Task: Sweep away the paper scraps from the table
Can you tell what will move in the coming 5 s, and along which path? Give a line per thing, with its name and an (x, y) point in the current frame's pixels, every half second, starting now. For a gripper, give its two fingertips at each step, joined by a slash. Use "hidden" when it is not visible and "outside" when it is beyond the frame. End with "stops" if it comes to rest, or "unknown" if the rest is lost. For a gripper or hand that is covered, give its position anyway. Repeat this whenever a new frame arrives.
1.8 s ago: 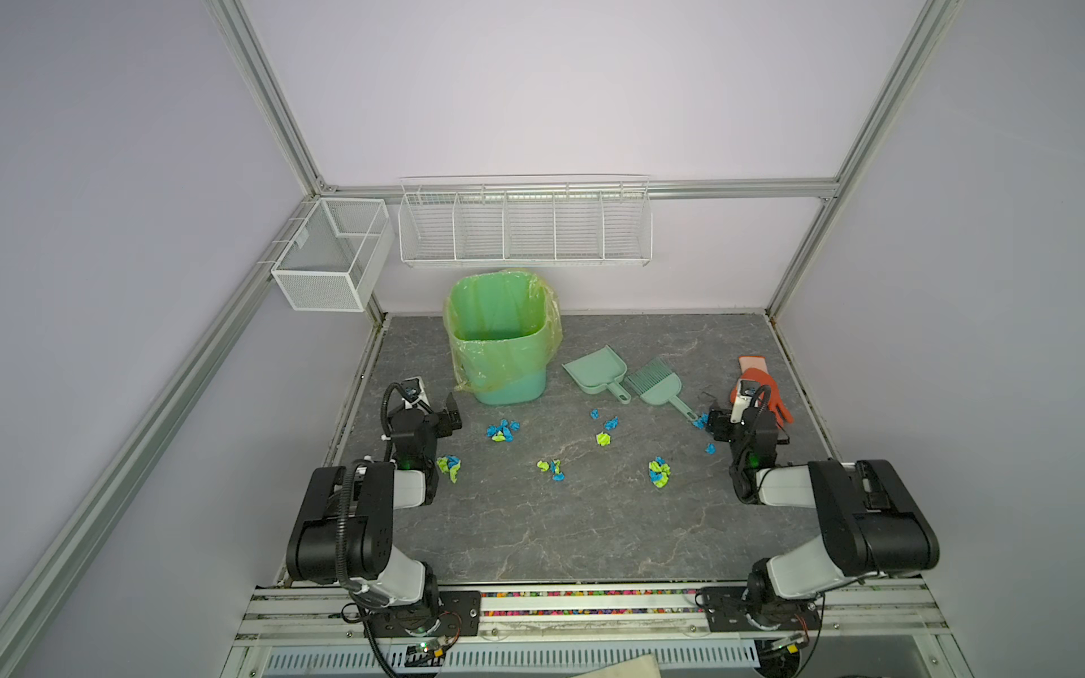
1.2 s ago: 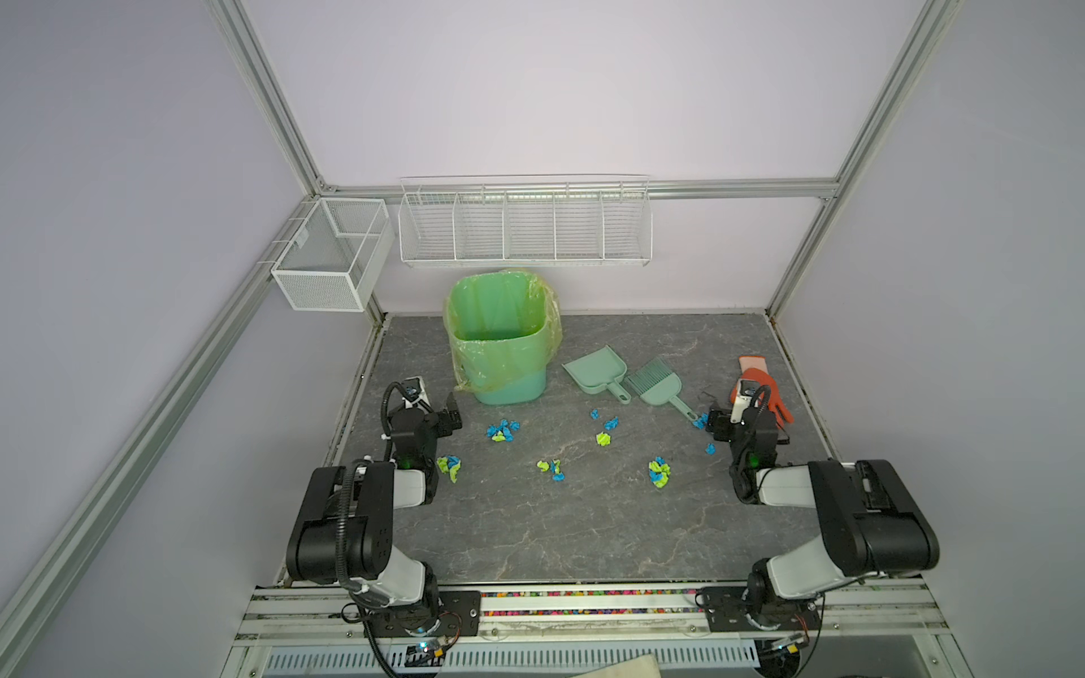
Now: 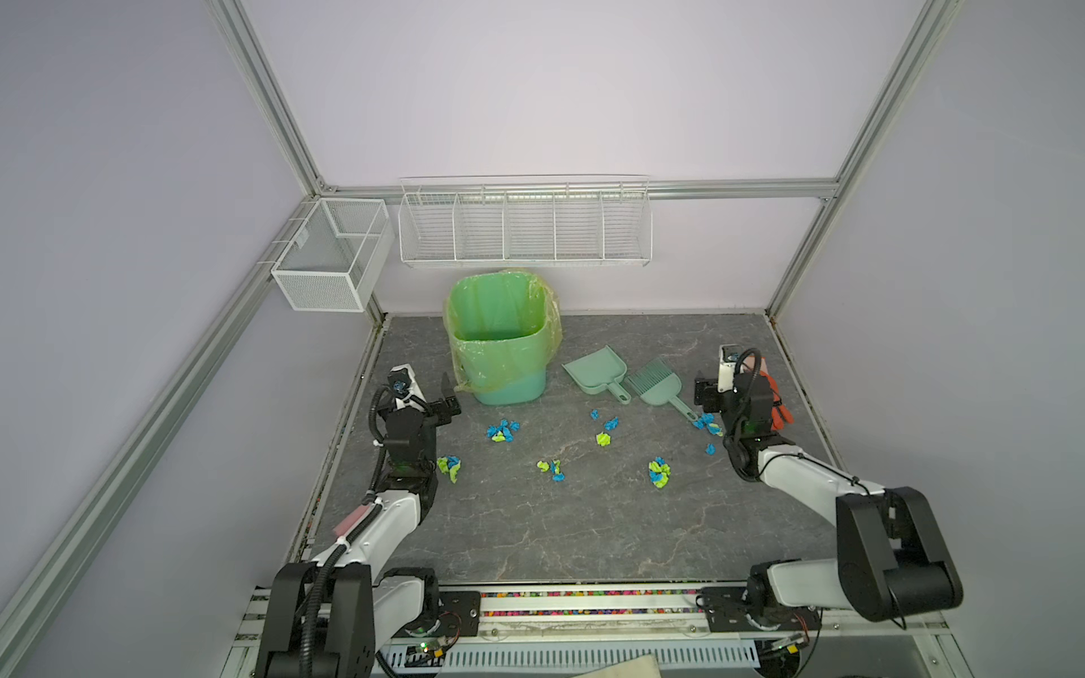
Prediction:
green hand brush: (659, 386) (659, 386) (659, 386) (659, 386) (660, 386) (661, 381) (666, 376) (670, 370) (675, 364) (670, 360) (666, 356)
robot's left gripper: (400, 387)/(445, 376) (466, 375)/(511, 375) (520, 378)/(561, 387) (530, 368)/(570, 378) (538, 366)/(578, 377) (541, 369)/(581, 380) (542, 370)/(582, 381) (541, 369)/(581, 378) (554, 365)/(593, 370) (590, 364)/(627, 369) (608, 374)/(642, 375)
robot's right gripper: (699, 373)/(736, 370) (667, 379)/(698, 370) (664, 410)/(693, 397) (667, 415)/(691, 403) (675, 414)/(691, 407) (677, 408)/(683, 406) (676, 406)/(682, 405) (679, 399)/(686, 399) (684, 397)/(690, 397) (675, 397)/(681, 397) (673, 392)/(680, 392)

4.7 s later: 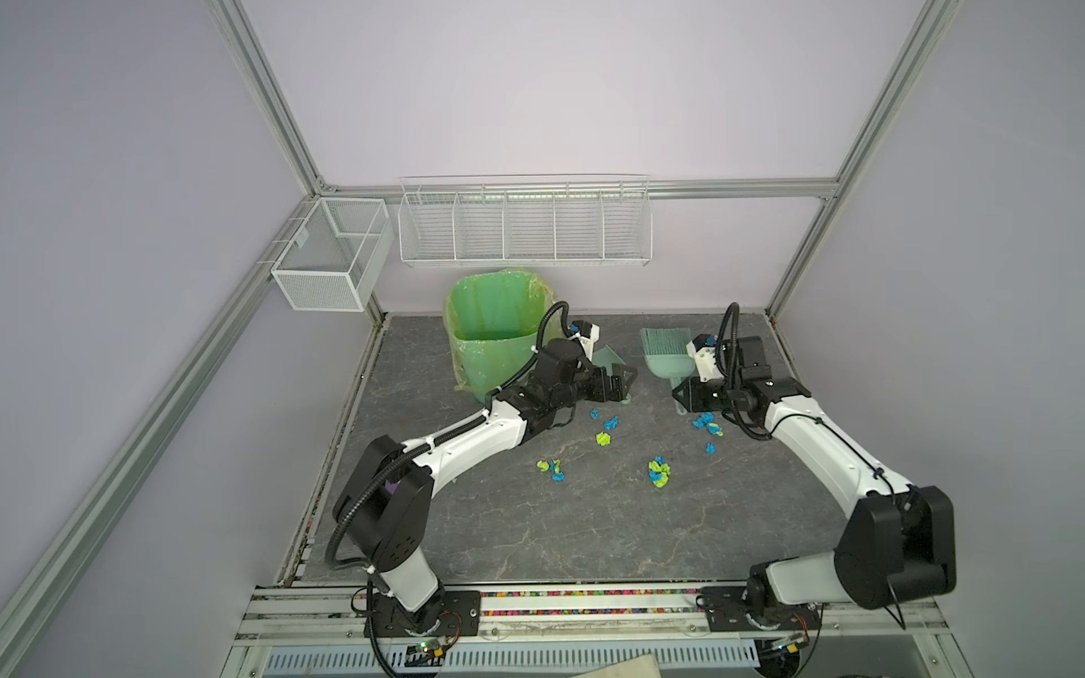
green hand brush: (668, 358) (666, 355) (662, 354) (656, 356) (658, 356) (650, 347) (636, 332) (625, 314) (622, 287) stops
robot's left gripper: (599, 370)/(635, 373) (617, 371)/(650, 372) (636, 376)/(662, 375) (646, 373)/(662, 371) (654, 371)/(656, 370) (638, 365)/(641, 364) (627, 351)/(629, 351) (618, 327)/(620, 326) (621, 303)/(621, 302) stops
robot's right gripper: (674, 394)/(680, 394) (673, 394)/(680, 393) (665, 394)/(671, 394) (661, 396)/(667, 396) (659, 398)/(665, 397) (650, 392)/(674, 390) (649, 386)/(674, 389) (653, 369)/(666, 379) (657, 343)/(658, 357) (648, 336)/(644, 344) (649, 329)/(646, 334)

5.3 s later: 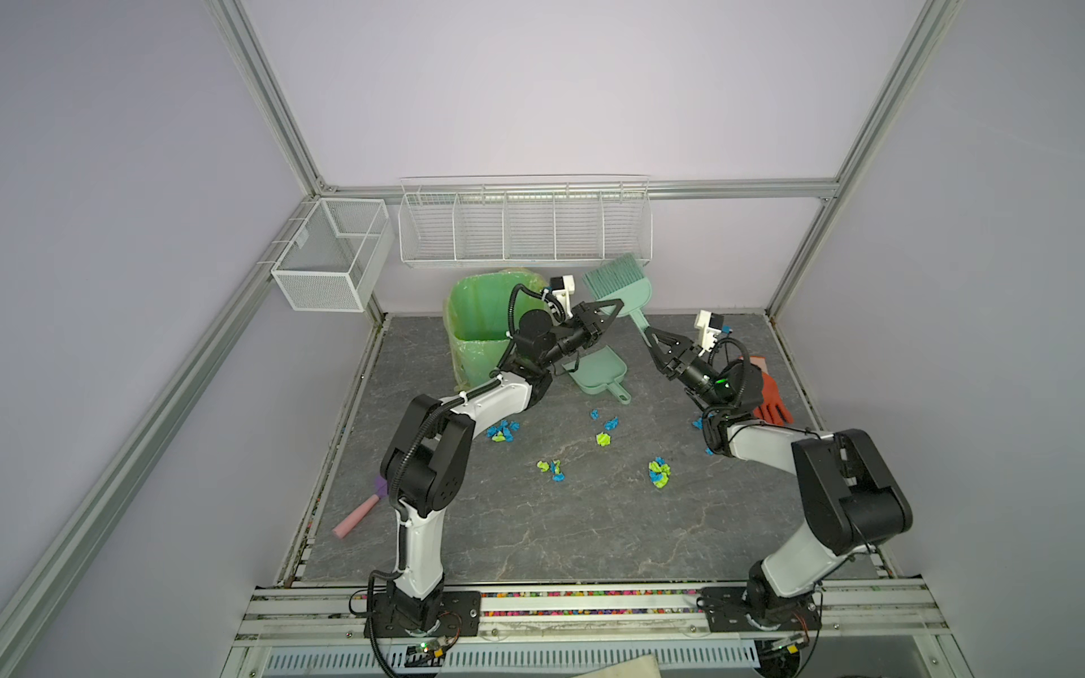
green hand brush: (622, 288) (623, 288) (624, 289) (634, 295) (659, 316) (682, 356) (693, 359) stops
robot's left gripper: (622, 306)/(623, 304) (623, 306)/(624, 305) (623, 308)/(623, 307) (615, 326)/(621, 316) (606, 359)/(629, 350) (582, 401)/(621, 391) (579, 415)/(620, 406) (591, 411)/(626, 401) (596, 405)/(626, 396) stops
robot's right gripper: (646, 329)/(643, 333) (643, 329)/(641, 332) (642, 330)/(642, 331) (651, 335)/(651, 336) (682, 342)/(683, 343) (700, 381)/(702, 381) (713, 381)/(716, 381) (716, 384)/(719, 384) stops

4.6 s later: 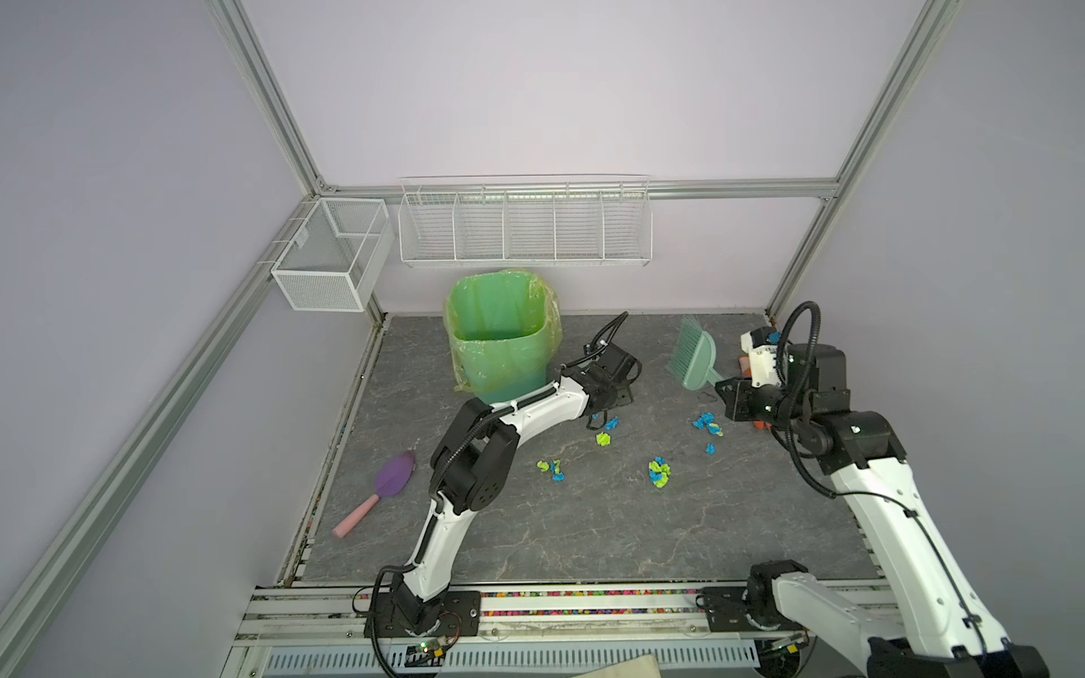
robot's left gripper: (602, 399)/(626, 392) (603, 403)/(621, 398) (608, 403)/(618, 400) (604, 410)/(611, 408) (602, 407)/(611, 405) (606, 400)/(615, 398) (605, 403)/(612, 402) stops

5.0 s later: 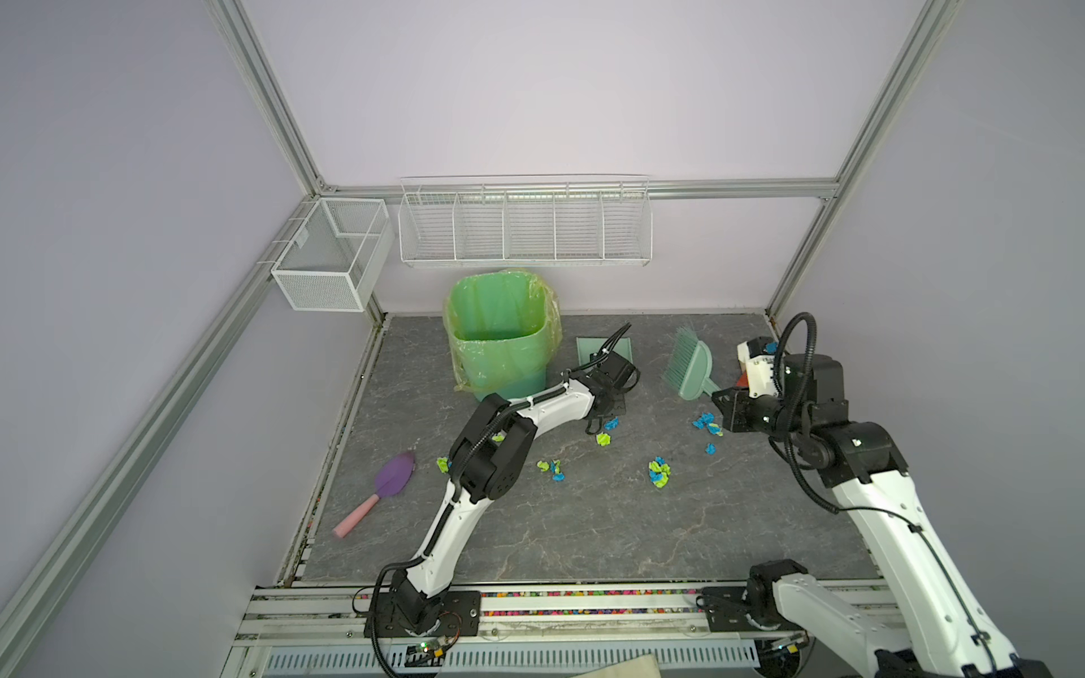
green hand brush: (692, 368) (700, 373) (706, 382) (709, 405) (707, 424) (710, 436) (709, 443) (703, 449) (693, 456) (669, 464) (665, 450)
green dustpan: (605, 363) (620, 363) (631, 365) (614, 398) (609, 442) (622, 476) (619, 492) (619, 501) (622, 506) (627, 493) (630, 490)
yellow and blue paper scraps: (659, 471) (659, 471) (659, 471) (659, 471) (659, 471) (659, 471) (659, 471) (659, 471) (659, 471) (639, 473) (625, 472)
robot's left gripper: (608, 407)/(609, 407) (616, 394)/(617, 394) (608, 408)/(609, 409) (579, 443)/(580, 443) (572, 488)/(572, 489) (578, 514)/(579, 514) (570, 524)/(571, 525) (566, 537)/(567, 538) (578, 530)/(579, 530) (584, 515)/(585, 516) (588, 514)/(589, 514)
robot's right gripper: (713, 396)/(716, 396) (714, 398)/(717, 398) (723, 404)/(726, 405) (730, 423)/(733, 424) (726, 437)/(729, 437) (728, 446)/(731, 446) (729, 451)/(732, 451) (721, 455)/(724, 455) (710, 459)/(713, 458) (688, 464)/(690, 464) (680, 459)/(683, 458)

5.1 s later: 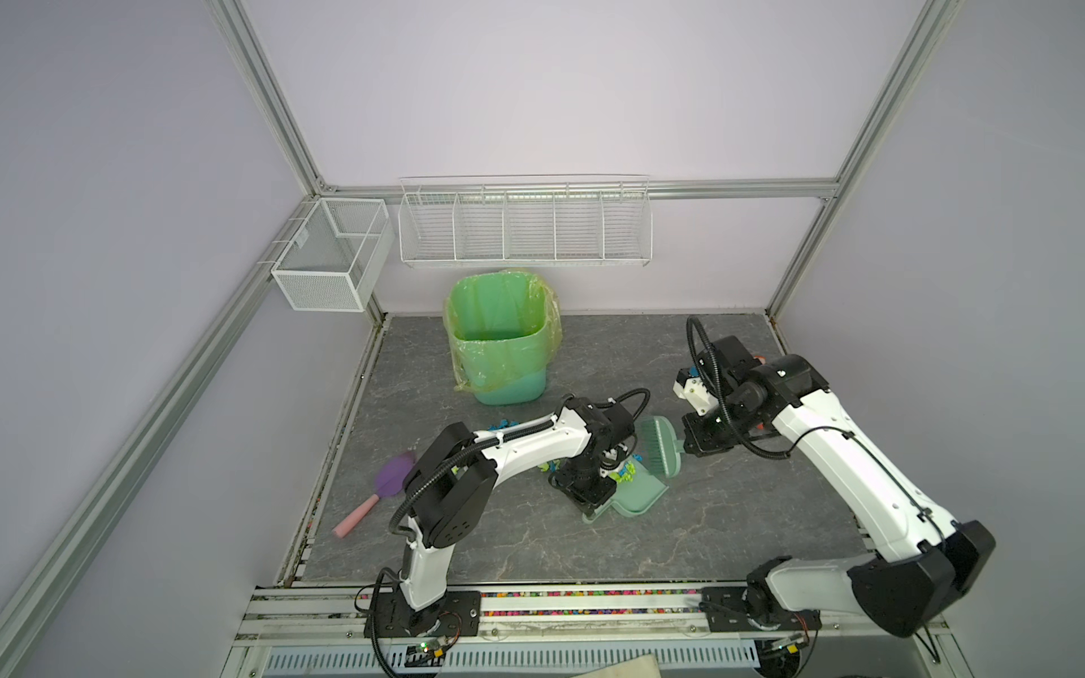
green hand brush: (665, 446) (685, 412) (673, 408) (663, 410) (644, 419) (648, 437) (661, 431) (670, 400) (677, 380) (683, 384) (685, 390)
green dustpan: (631, 490) (632, 475) (620, 481) (621, 490) (619, 488) (622, 483) (621, 480) (624, 457) (621, 430) (610, 374) (601, 331)
yellow and blue paper scraps: (622, 471) (626, 459) (614, 467) (615, 475) (615, 475) (619, 471) (619, 468) (624, 447) (624, 420) (614, 376) (604, 341)
robot's left gripper: (588, 514)/(589, 514) (589, 501)/(590, 502) (578, 506)/(579, 507) (582, 521)/(583, 521) (584, 520)/(584, 520) (585, 514)/(586, 514) (585, 510)/(586, 511) (586, 489)/(587, 489) (583, 473)/(584, 473) (570, 406)/(572, 406) (566, 379)/(567, 380)
robot's right gripper: (688, 449)/(690, 448) (704, 420)/(707, 420) (694, 413)/(697, 413) (679, 414)/(681, 414) (662, 422)/(664, 422) (669, 442)/(671, 442) (685, 439)/(688, 439) (693, 408)/(696, 409) (695, 394)/(698, 394) (699, 400)/(702, 400) (702, 406)/(705, 407)

